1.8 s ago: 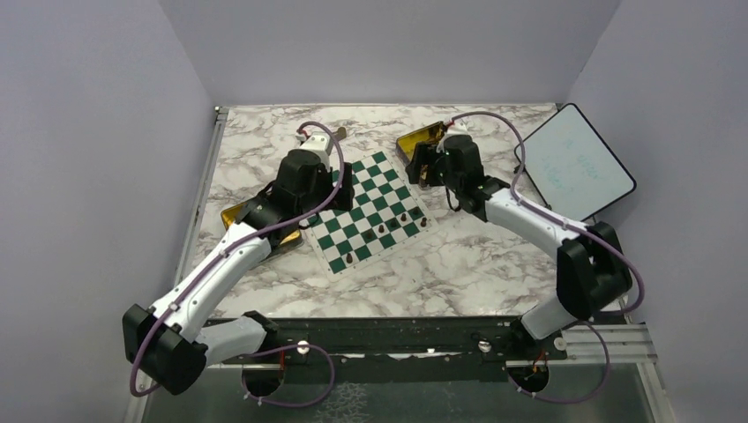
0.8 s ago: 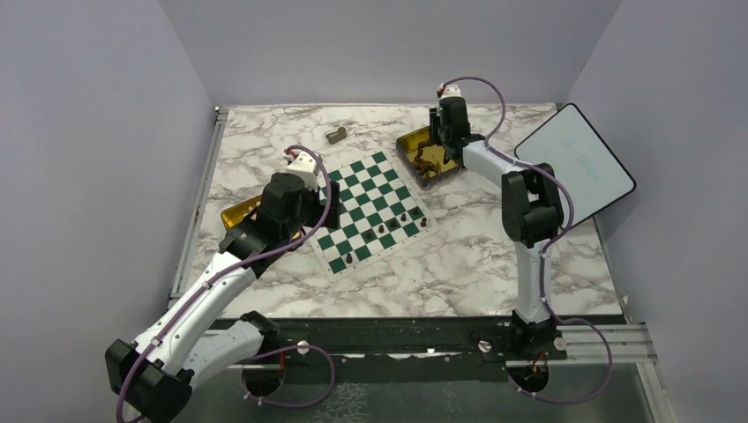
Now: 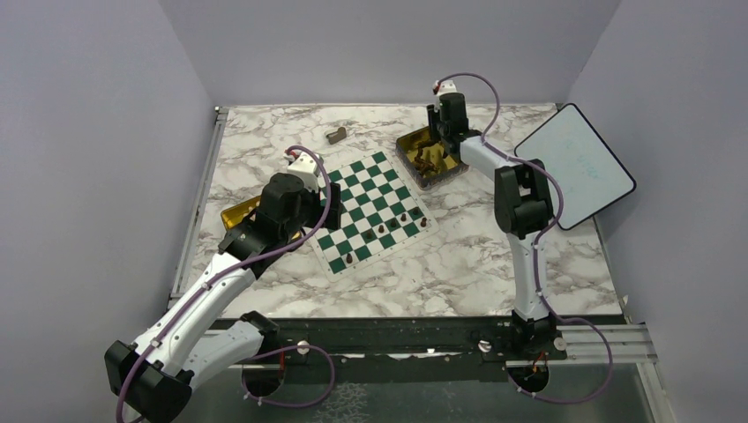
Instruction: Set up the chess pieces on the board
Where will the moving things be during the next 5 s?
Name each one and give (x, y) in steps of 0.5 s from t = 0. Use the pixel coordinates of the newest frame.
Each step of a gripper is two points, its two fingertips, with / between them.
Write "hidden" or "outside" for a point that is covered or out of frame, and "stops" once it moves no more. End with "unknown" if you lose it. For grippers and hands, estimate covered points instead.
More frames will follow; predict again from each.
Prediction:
robot's right gripper: (434, 127)/(444, 125) (433, 131)/(444, 128) (434, 128)/(444, 125) (434, 127)/(444, 124) (432, 128)/(441, 126) (432, 133)/(438, 131) (438, 126)/(444, 124) (436, 130)/(443, 128) (433, 131)/(440, 128) (426, 140)/(433, 136) (422, 148)/(428, 145)

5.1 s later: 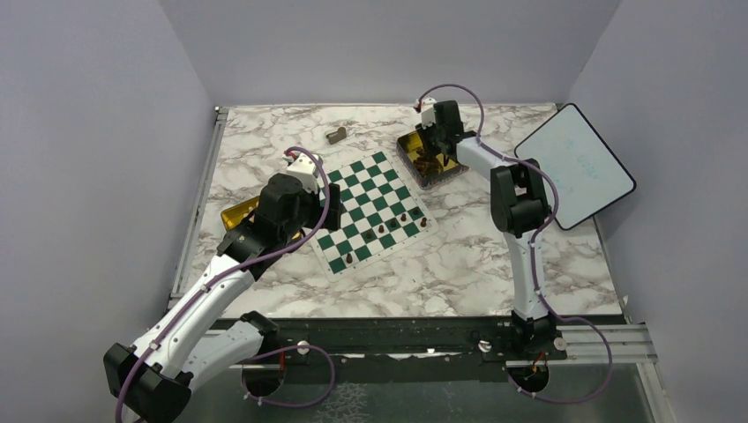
tall dark chess piece: hidden hidden hidden hidden hidden (435, 129) (433, 137) (429, 144) (426, 147) (423, 150) (421, 152)
robot's left gripper: (307, 198)/(342, 206) (307, 198)/(342, 206) (307, 198)/(342, 206) (307, 198)/(342, 206) (307, 199)/(341, 206) (308, 199)/(341, 206) (331, 200)/(359, 204) (365, 179)/(382, 180) (387, 170)/(400, 166) (404, 168)/(411, 162) (409, 157)/(412, 153)
robot's right gripper: (423, 149)/(429, 145) (425, 145)/(431, 141) (425, 155)/(431, 151) (427, 161)/(434, 157) (429, 159)/(433, 156) (438, 140)/(442, 137) (436, 146)/(440, 144) (426, 158)/(430, 156) (423, 163)/(424, 163) stops

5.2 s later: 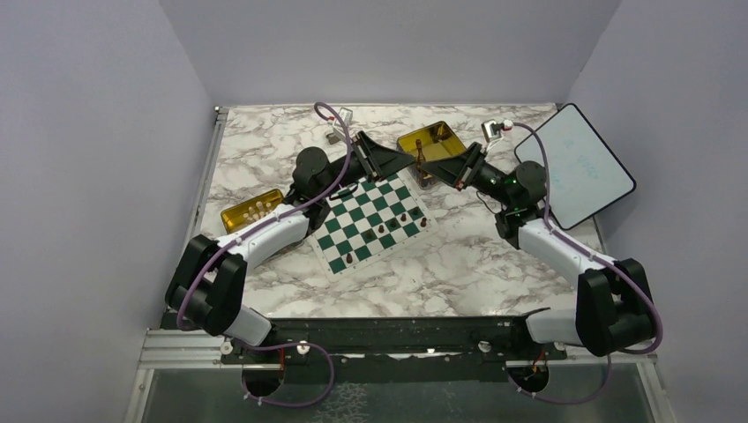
tall dark chess piece: (420, 153) (419, 157) hidden hidden (354, 231) (356, 237) stops
robot's left gripper: (411, 158)/(413, 155) (409, 157)/(410, 157) (391, 168)/(393, 167) (359, 206)/(361, 206) (353, 230)/(355, 230) (356, 237)/(358, 236) (357, 236)/(359, 235) (356, 237)/(358, 236) (357, 238)/(359, 237) (353, 239)/(360, 237) (354, 207)/(368, 205)
robot's right gripper: (422, 164)/(422, 164) (421, 169)/(421, 170) (424, 178)/(425, 178) (428, 185)/(431, 185) (429, 188)/(431, 187) (429, 188)/(431, 188) (429, 188)/(431, 188) (429, 188)/(431, 188) (429, 187)/(431, 186) (429, 188)/(432, 188) (418, 193)/(420, 192)

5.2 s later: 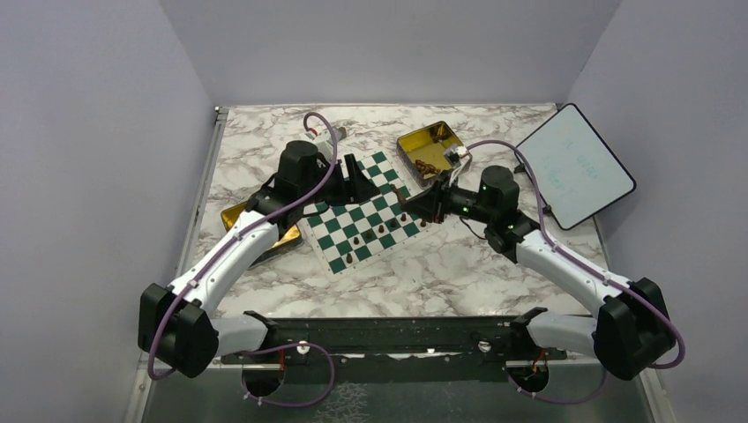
dark brown chess piece: (399, 195) (391, 200) (389, 205) (388, 208) (383, 211) (376, 213) hidden hidden hidden hidden hidden
robot's left gripper: (362, 192)/(379, 190) (370, 192)/(386, 190) (379, 193)/(385, 191) (381, 197)/(383, 196) (374, 199)/(376, 199) (375, 207)/(378, 207) (373, 224)/(375, 224) (383, 229)/(386, 229) (380, 233)/(382, 234) (386, 228)/(388, 229) (387, 231)/(389, 231)
robot's right gripper: (403, 204)/(405, 202) (393, 208)/(395, 205) (390, 212)/(392, 209) (390, 216)/(392, 213) (391, 221)/(394, 218) (411, 212)/(415, 211) (426, 209)/(429, 209) stops

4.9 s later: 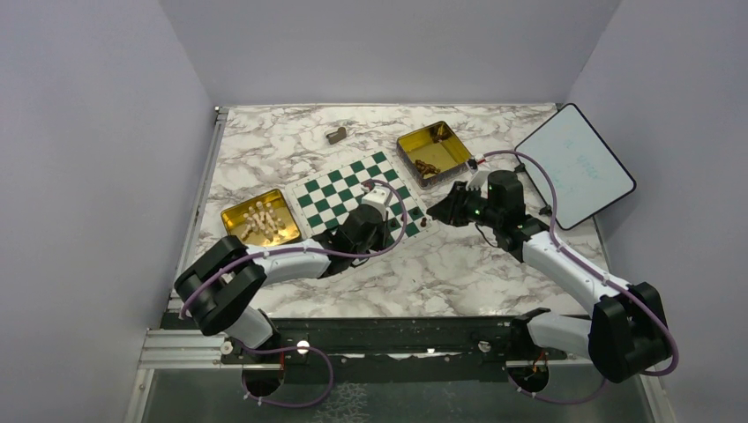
dark brown pawn: hidden hidden hidden (420, 206) (419, 199) (420, 199) (419, 201) (412, 226) (379, 293) (368, 314) (367, 321)
robot's left gripper: (386, 230)/(389, 231) (387, 233)/(389, 234) (381, 231)/(392, 234) (396, 213)/(410, 218) (410, 205)/(426, 211) (416, 203)/(428, 207) (421, 203)/(424, 204) (402, 204)/(404, 204) (380, 211)/(386, 213) (340, 209)/(350, 208) (330, 206)/(341, 204)
robot's right gripper: (429, 210)/(433, 210) (430, 209)/(433, 209) (428, 208)/(431, 208) (417, 197)/(419, 199) (416, 188)/(417, 190) (417, 190)/(418, 192) (418, 192)/(419, 194) (419, 201)/(423, 202) (424, 213)/(429, 213) (388, 271)/(394, 265) (376, 314)/(377, 300)

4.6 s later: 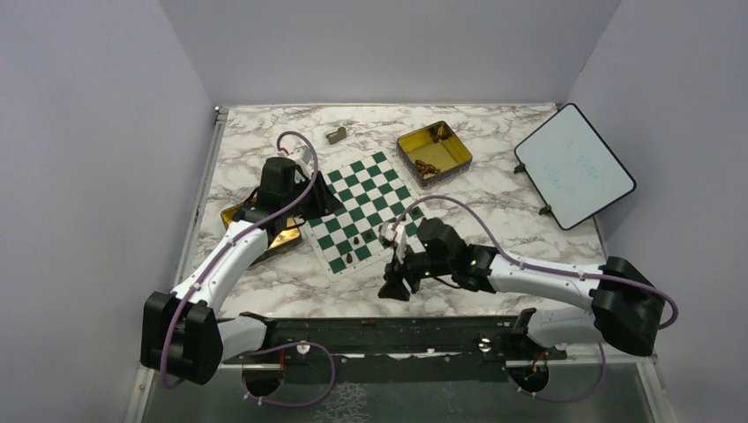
robot's left gripper: (331, 206)/(342, 204) (329, 206)/(341, 204) (315, 204)/(338, 201) (283, 175)/(316, 168) (274, 171)/(308, 164) (272, 173)/(307, 167) (286, 188)/(318, 188) (315, 218)/(337, 225) (333, 226)/(347, 238) (355, 230)/(359, 245) (375, 245)/(375, 263)
robot's right gripper: (378, 295)/(383, 279) (375, 316)/(376, 306) (366, 301)/(376, 294) (356, 318)/(371, 314) (361, 323)/(379, 320) (368, 321)/(378, 319) (370, 317)/(380, 315) (368, 277)/(378, 277) (374, 264)/(381, 265) (377, 251)/(381, 254) (373, 252)/(376, 256)

